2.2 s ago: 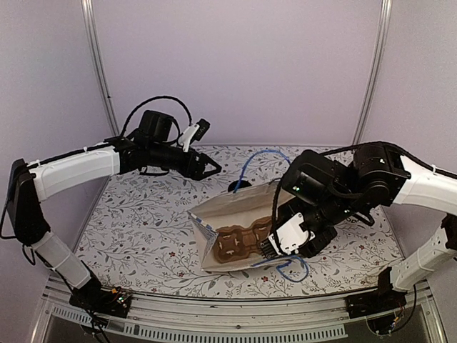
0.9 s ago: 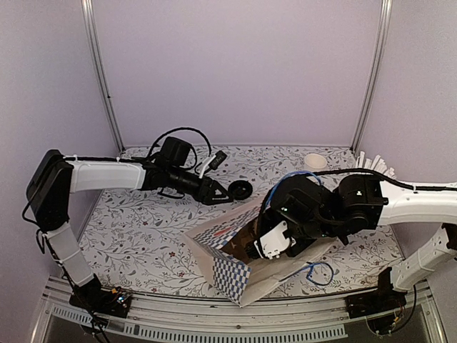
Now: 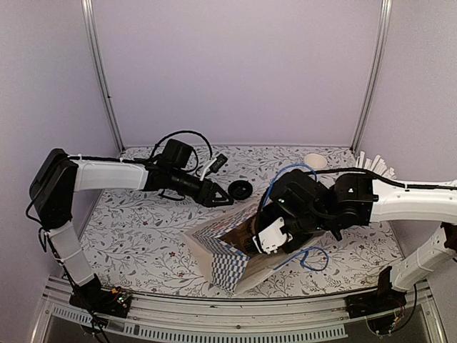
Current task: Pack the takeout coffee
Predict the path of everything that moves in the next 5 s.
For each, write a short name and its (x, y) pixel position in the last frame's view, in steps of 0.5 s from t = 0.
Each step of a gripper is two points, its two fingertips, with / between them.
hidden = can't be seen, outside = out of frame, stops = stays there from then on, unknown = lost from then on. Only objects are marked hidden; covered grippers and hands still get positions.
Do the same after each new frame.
blue checkered paper bag: (255, 242) (254, 239) (250, 231) (246, 225) (247, 231) (249, 231) (251, 229) (250, 227) (249, 225) (251, 226) (255, 229)
brown cardboard cup carrier: (253, 238) (252, 236) (249, 234) (246, 233) hidden hidden hidden hidden hidden hidden hidden
robot's left gripper: (226, 198)/(232, 202) (226, 198)/(232, 202) (221, 193)/(228, 197) (206, 182)/(213, 187) (201, 182)/(209, 187) (201, 183)/(208, 187) (197, 181)/(204, 185) (196, 181)/(203, 185) (195, 176)/(204, 181) (191, 173)/(200, 178) (187, 161)/(195, 167)
robot's right gripper: (277, 238)/(265, 214) (276, 239)/(264, 216) (271, 233)/(260, 210) (267, 233)/(257, 211) (272, 243)/(261, 223) (270, 245)/(260, 225) (266, 244)/(259, 224) (261, 245)/(256, 224) (250, 246)/(246, 225) (253, 245)/(248, 217) (257, 244)/(250, 214)

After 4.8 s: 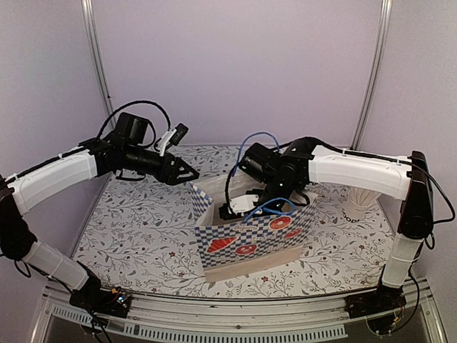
blue checkered paper bag: (253, 227) (257, 231) (260, 234) (265, 229) (267, 223) (264, 220) (262, 218) (230, 202) (216, 199) (218, 206) (228, 220)
brown cardboard cup carrier: hidden hidden hidden hidden (261, 239) hidden hidden (209, 207) (209, 209) (209, 213) (217, 218)
coffee cup with black lid: hidden hidden (265, 233) (273, 232) (279, 231) hidden hidden (228, 201) (228, 205) (229, 211) (238, 219)
robot's left gripper: (189, 170)/(198, 176) (200, 152)/(203, 163) (219, 175)/(223, 184) (224, 180)/(226, 183) (223, 177)/(223, 177) (221, 171)/(227, 178) (234, 173)/(235, 174) (203, 159)/(203, 159) (194, 174)/(194, 174) (199, 186)/(199, 186) (204, 207)/(204, 207)
robot's right gripper: (257, 244)/(251, 215) (257, 243)/(249, 213) (262, 241)/(252, 210) (262, 239)/(251, 207) (272, 230)/(253, 193) (279, 196)/(264, 151) (321, 148)/(321, 106) (350, 155)/(358, 122) (330, 183)/(331, 154) (328, 185)/(328, 157) (326, 188)/(327, 161)

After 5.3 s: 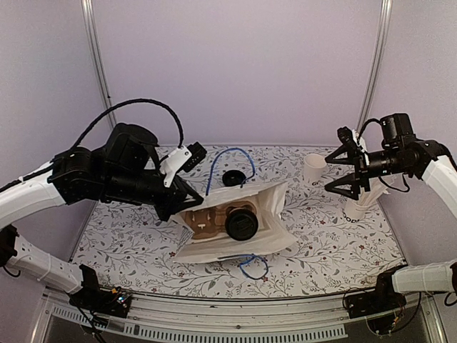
blue checkered paper bag: (233, 223) (216, 195) (210, 189) stops
white paper-wrapped straw: (355, 186) (355, 186) (355, 186) (355, 186) (355, 186) (355, 186) (355, 186) (354, 182) (353, 178) (343, 144) (312, 110)
robot's left gripper: (201, 200)/(201, 200) (181, 162)/(192, 170) (169, 136)/(185, 148) (182, 143)/(195, 155) (186, 142)/(198, 155) (185, 141)/(198, 155) (186, 144)/(199, 158) (186, 145)/(199, 159) (192, 146)/(205, 160) (189, 136)/(203, 150) (163, 123)/(180, 135)
robot's right gripper: (326, 187)/(327, 161) (326, 179)/(328, 153) (335, 165)/(347, 147) (345, 162)/(352, 154) (343, 169)/(350, 162) (346, 174)/(351, 168) (349, 173)/(351, 171) (351, 157)/(351, 157) (353, 148)/(353, 148) (358, 103)/(358, 103) (340, 66)/(340, 66)

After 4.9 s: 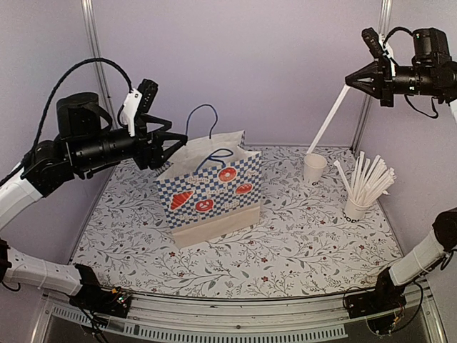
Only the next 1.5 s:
white paper-wrapped straw: (328, 119) (279, 92) hidden hidden
robot's left gripper: (171, 125)/(187, 139) (144, 125)/(163, 134) (143, 138)/(162, 147) (128, 139)/(153, 145)
robot's right gripper: (347, 81)/(347, 81) (282, 59)/(282, 59) (205, 123)/(209, 95) (301, 107)/(316, 82)

